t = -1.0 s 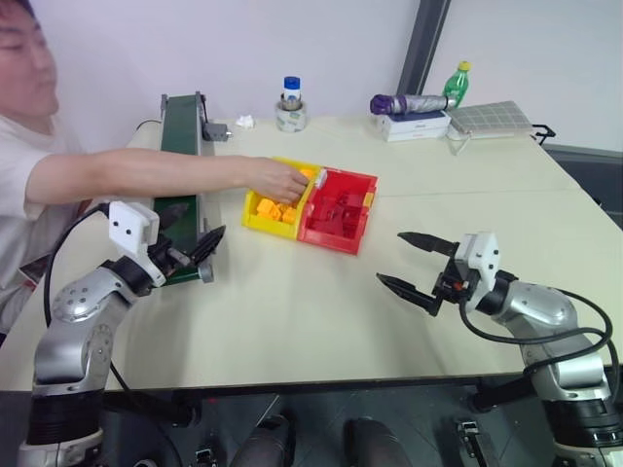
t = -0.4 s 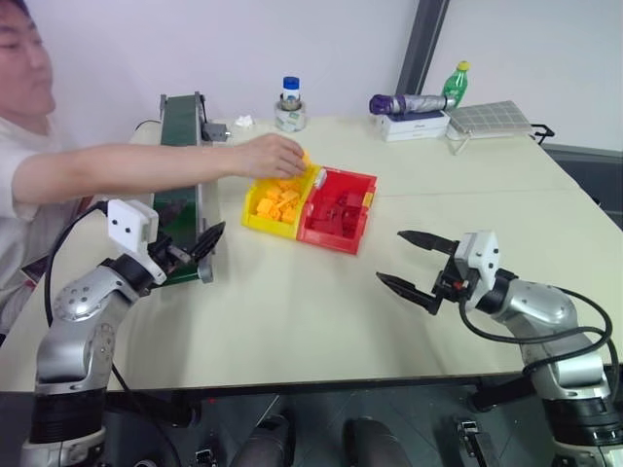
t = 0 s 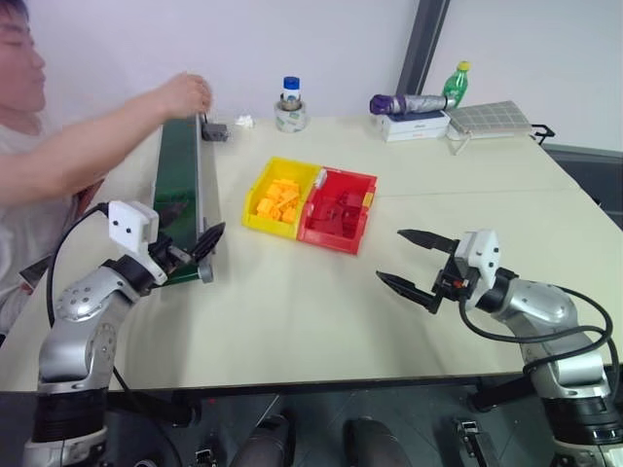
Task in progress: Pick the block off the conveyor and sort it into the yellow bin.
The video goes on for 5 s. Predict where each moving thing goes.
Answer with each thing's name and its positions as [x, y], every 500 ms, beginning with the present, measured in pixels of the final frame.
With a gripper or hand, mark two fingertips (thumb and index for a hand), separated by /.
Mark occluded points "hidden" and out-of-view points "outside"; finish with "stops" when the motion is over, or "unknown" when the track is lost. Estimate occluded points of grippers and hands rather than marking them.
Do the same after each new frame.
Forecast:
yellow-orange toy block: hidden [174, 99] [173, 107] [174, 117] [174, 128] [173, 140] [172, 154] [172, 168] [172, 183] [215, 178] [276, 166]
left gripper: [188, 200]/[226, 223] [188, 197]/[226, 219] [186, 199]/[226, 220] [174, 206]/[212, 223] [152, 205]/[193, 220] [117, 192]/[169, 189] [107, 187]/[160, 182] [125, 179]/[176, 174] [145, 178]/[189, 178] [205, 170]/[230, 170] [262, 152]/[288, 151]
human hand: [202, 100]/[211, 94] [165, 98]/[185, 94] [51, 216]/[62, 214] [37, 258]/[45, 264] [27, 283]/[33, 294] [26, 283]/[30, 295] [25, 284]/[31, 295] [25, 283]/[32, 294] [25, 283]/[32, 294] [28, 281]/[35, 292] [32, 279]/[38, 290]

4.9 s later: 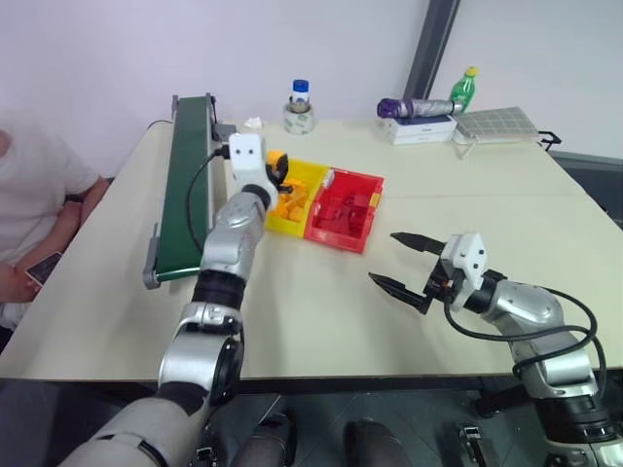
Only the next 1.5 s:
yellow-orange toy block: [274, 162] [286, 178] [288, 186] [287, 187]
left gripper: [263, 155]/[285, 154] [259, 141]/[298, 140] [229, 146]/[270, 156] [202, 162]/[239, 180]

